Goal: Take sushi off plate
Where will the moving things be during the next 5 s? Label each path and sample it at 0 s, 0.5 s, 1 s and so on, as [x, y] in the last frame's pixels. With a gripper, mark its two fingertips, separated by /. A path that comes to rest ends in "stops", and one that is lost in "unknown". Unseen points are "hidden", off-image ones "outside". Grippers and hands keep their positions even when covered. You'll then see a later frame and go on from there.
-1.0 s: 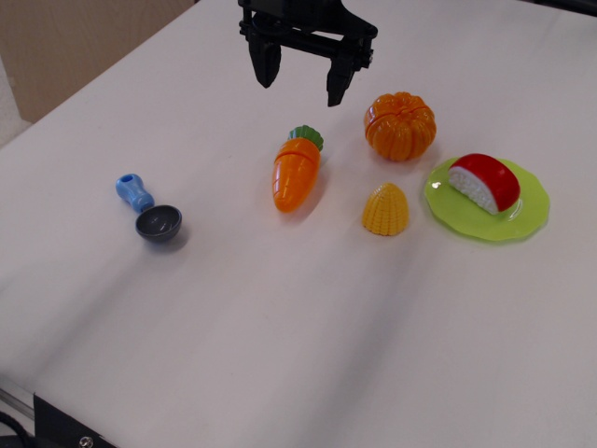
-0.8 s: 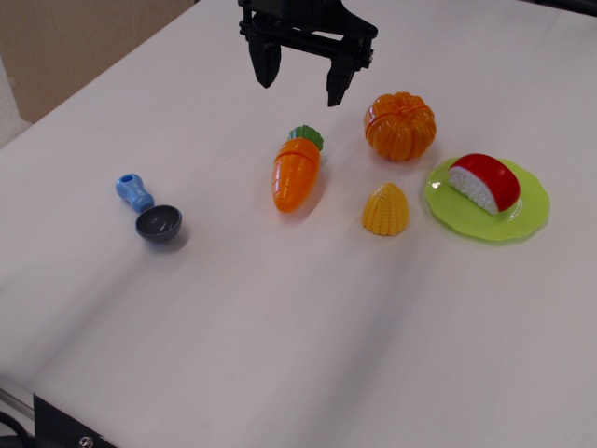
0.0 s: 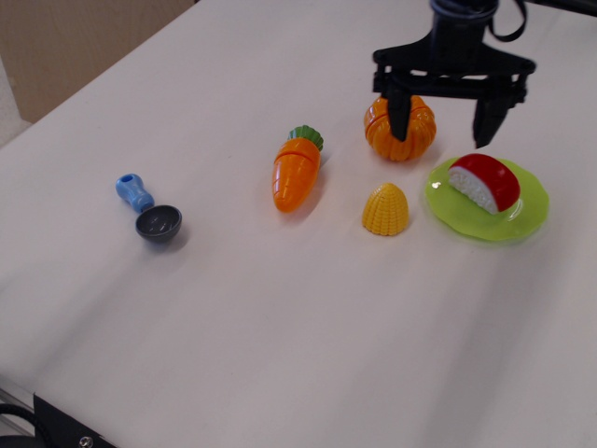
red and white toy sushi: [484, 183] [484, 183] [484, 183] [485, 184] [482, 186] [479, 172] [415, 130] [293, 163] [212, 166] [214, 154] [222, 161]
black robot gripper: [400, 141]/[479, 147] [447, 150]/[523, 154] [456, 161]/[528, 161] [451, 184]/[519, 183] [449, 196]/[518, 195] [449, 188]/[505, 186] [387, 149]/[440, 141] [267, 187]/[323, 177] [188, 190]/[243, 180] [190, 175]/[243, 164] [198, 179]/[253, 167]

